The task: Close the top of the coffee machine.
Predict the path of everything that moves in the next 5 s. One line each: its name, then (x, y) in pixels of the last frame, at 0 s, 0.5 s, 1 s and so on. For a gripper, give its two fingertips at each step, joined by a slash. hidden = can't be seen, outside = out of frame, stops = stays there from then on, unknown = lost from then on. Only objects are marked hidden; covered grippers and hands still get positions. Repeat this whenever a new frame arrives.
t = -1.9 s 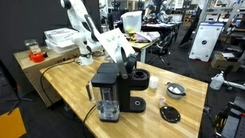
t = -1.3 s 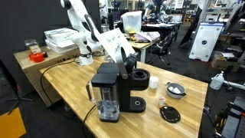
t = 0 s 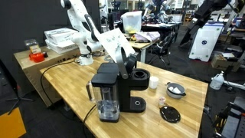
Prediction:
gripper: (191, 33)/(189, 29) (190, 33)/(188, 28) (187, 30)/(185, 23) (164, 34)/(161, 24) (155, 35)/(152, 24) (155, 35)/(152, 25) (150, 34)/(146, 23) (137, 35)/(131, 23) (129, 31)/(121, 19) (126, 31)/(117, 17) (126, 30)/(116, 17)

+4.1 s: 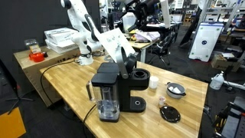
gripper: (128, 31)/(120, 18) (126, 30)/(116, 17) (126, 30)/(116, 17) (124, 28)/(115, 12) (119, 35)/(110, 18) (112, 43)/(102, 28) (111, 44)/(101, 31) (106, 43)/(102, 37) (109, 45)/(108, 45) (111, 48)/(111, 48) (119, 47)/(119, 47)

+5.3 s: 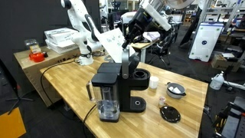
gripper: (123, 47)/(123, 47) (124, 50)/(124, 50) (125, 50)/(125, 50) (125, 50)/(125, 50) (123, 50)/(122, 50) (118, 49)/(118, 49) (116, 51)/(115, 50) (112, 48)/(112, 48) (109, 48)/(109, 48) (106, 40)/(106, 40) (109, 45)/(108, 45)

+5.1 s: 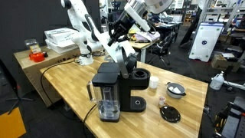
black coffee machine lid with silver handle: (127, 62) (127, 62) (127, 62) (127, 62) (128, 62) (129, 63) (132, 63) (135, 65) (136, 69) stops
gripper: (109, 46)/(109, 46) (112, 46)/(112, 46) (115, 48)/(115, 48) (115, 48)/(115, 48) (116, 48)/(116, 48) (121, 47)/(121, 47) (128, 48)/(128, 48) (137, 54)/(137, 54) (143, 63)/(143, 63) (142, 66)/(142, 66) (137, 41)/(137, 41)

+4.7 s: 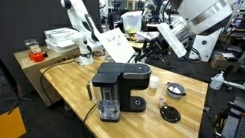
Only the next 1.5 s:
gripper: (140, 59)/(140, 59) (143, 36)/(141, 33) (172, 49)/(166, 38) (184, 42)/(175, 23)

